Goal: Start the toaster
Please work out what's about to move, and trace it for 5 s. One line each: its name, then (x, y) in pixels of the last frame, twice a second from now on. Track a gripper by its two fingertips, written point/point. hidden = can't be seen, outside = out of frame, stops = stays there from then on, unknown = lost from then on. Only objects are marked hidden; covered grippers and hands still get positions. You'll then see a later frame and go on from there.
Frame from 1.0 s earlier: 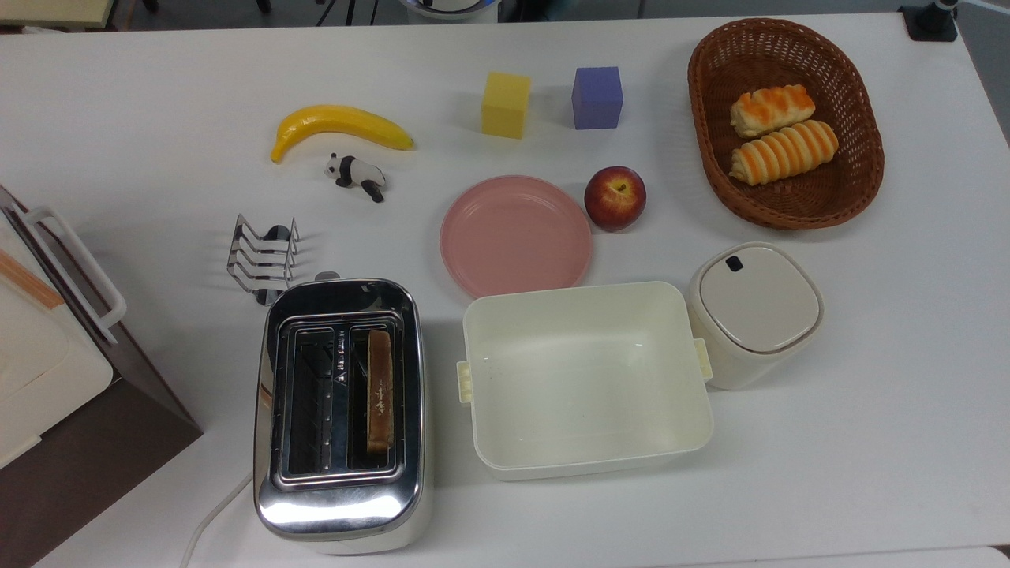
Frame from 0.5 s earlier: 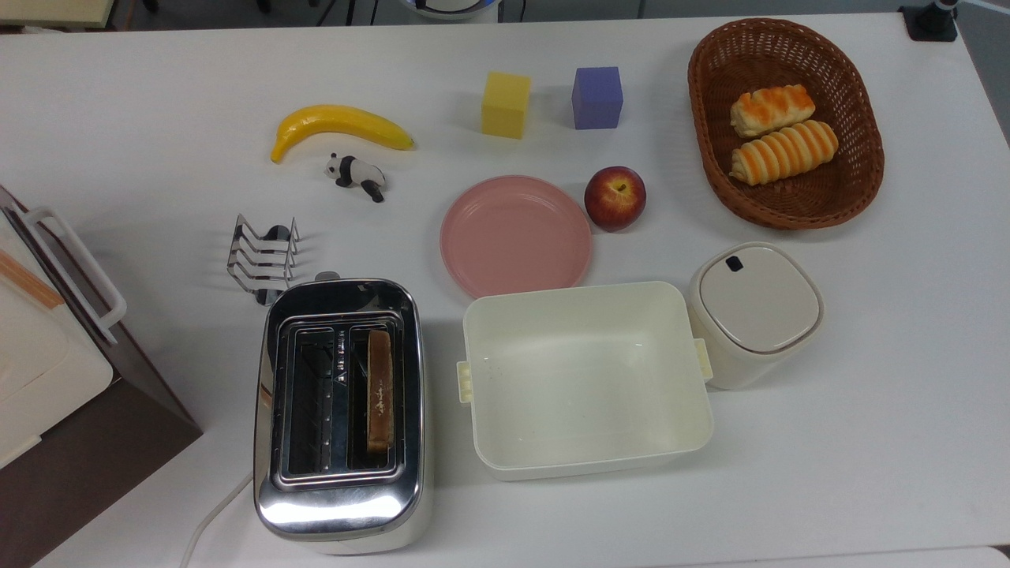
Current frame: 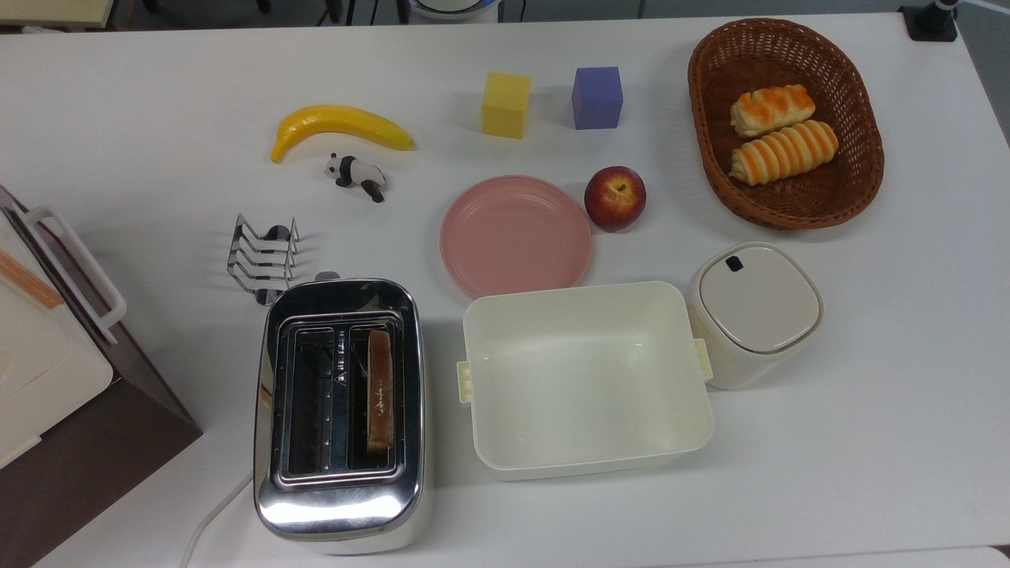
gripper: (337, 18)/(403, 18) (359, 62)/(360, 62) (320, 141)/(321, 141) (293, 235)/(293, 235) (304, 265)/(305, 265) (311, 278)/(312, 278) (324, 285)/(325, 285) (328, 289)/(328, 289) (334, 304)/(335, 304) stops

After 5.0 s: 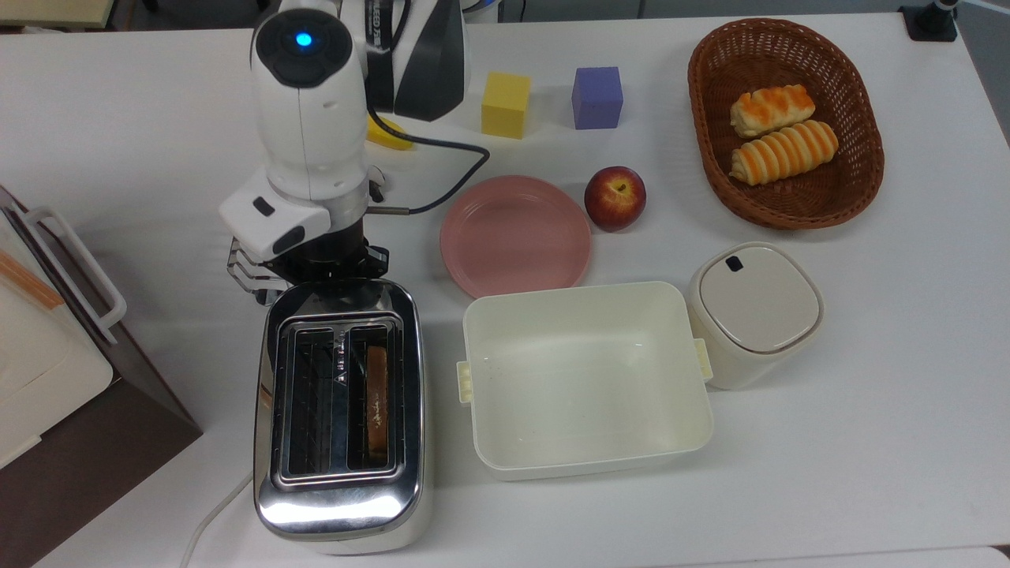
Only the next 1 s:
gripper: (333, 305)/(333, 305) (311, 228)/(312, 228) (331, 84)/(338, 85)

